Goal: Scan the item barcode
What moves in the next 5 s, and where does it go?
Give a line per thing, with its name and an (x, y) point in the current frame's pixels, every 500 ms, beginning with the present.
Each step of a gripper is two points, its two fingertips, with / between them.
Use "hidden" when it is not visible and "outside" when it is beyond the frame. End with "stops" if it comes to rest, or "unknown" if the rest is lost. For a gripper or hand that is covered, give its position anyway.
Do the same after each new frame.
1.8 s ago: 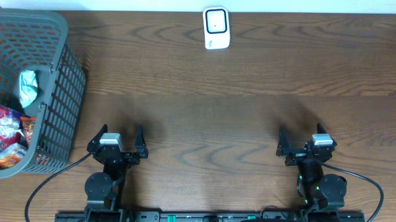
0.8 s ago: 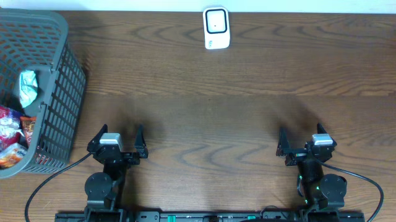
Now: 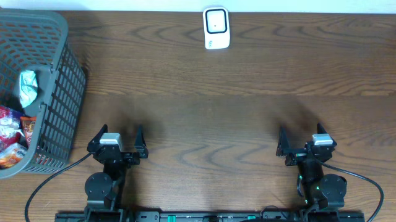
robot's left gripper: (108, 126)/(140, 127) (108, 126)/(140, 127) (117, 126)/(146, 127) (128, 120)/(153, 127) (122, 114)/(148, 124) (121, 102)/(149, 111) (110, 101)/(145, 108) (62, 71)/(106, 66) (45, 44)/(92, 35) (12, 67)/(58, 46) outside/(33, 51)

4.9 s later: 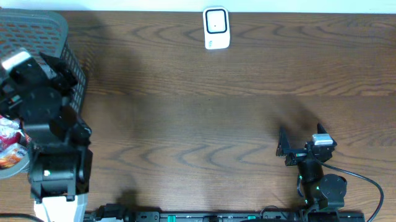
purple and red pouch: (6, 126) hidden hidden hidden (6, 126) (6, 126) (6, 126) (10, 123) (17, 116) stops
red-brown chocolate bar: (35, 139) (35, 139) (35, 139) (35, 139) (35, 139) (35, 139) (35, 139) (37, 139) (44, 137) (48, 139) (48, 139)
robot's left gripper: outside/(41, 56) outside/(3, 61) outside/(3, 80) outside/(8, 87) outside outside/(11, 111) outside/(8, 123) outside outside outside/(11, 66) (9, 111)/(41, 99)

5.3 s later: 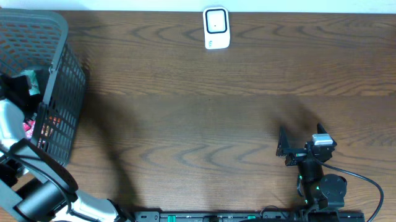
purple and red pouch: (18, 119) (18, 119) hidden hidden (30, 57) (131, 44) (207, 58) (222, 73) (235, 85) stops
robot's left gripper: (20, 114)/(52, 106) (19, 124)/(49, 119) (29, 123)/(33, 123) (21, 99)/(23, 98) (8, 38)/(11, 37) (143, 36)/(145, 37) (209, 74)/(211, 75) (228, 83)/(234, 91) (217, 54)/(238, 76) (156, 26)/(190, 44) (8, 51)/(53, 42)

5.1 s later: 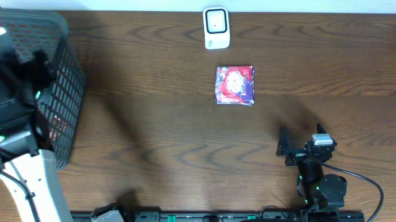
robot's left gripper: outside/(37, 52) outside/(27, 91) (4, 128)/(35, 107) (9, 137)/(37, 114) (1, 157)/(24, 131) (11, 160)/(31, 135) (9, 157)/(27, 133) (7, 154)/(25, 131) (18, 148)/(19, 146) outside (64, 22)/(66, 21)

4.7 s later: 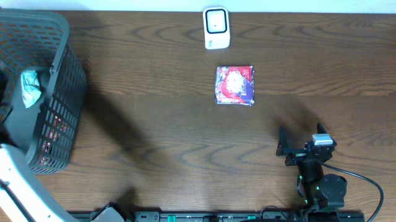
small orange and white packet: hidden (103, 16) (168, 51) (199, 73) (206, 82) (206, 87) stops
robot's left gripper: outside (98, 22)/(101, 22) (175, 60)/(178, 62) (198, 80)/(201, 83) (202, 82)/(204, 84) (199, 80)/(209, 95) (193, 52)/(211, 76) (92, 18)/(132, 31) outside/(23, 52) outside/(8, 78) (6, 144)/(37, 123)

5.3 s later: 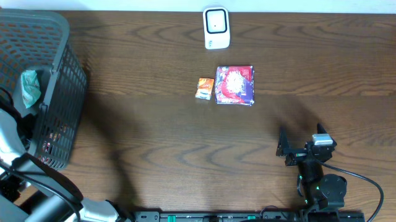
red-brown chocolate bar: (52, 139) (49, 139) (38, 135) (7, 116) (16, 47) (149, 23) (182, 49) (192, 73) (196, 83) stops
robot's left gripper: (20, 153)/(47, 134) (31, 156)/(57, 140) (47, 149)/(49, 148) outside (1, 22)/(2, 21) (150, 25)/(151, 25) (184, 60)/(185, 60) (193, 82)/(198, 81) (190, 80)/(202, 80) (154, 17)/(171, 17) outside

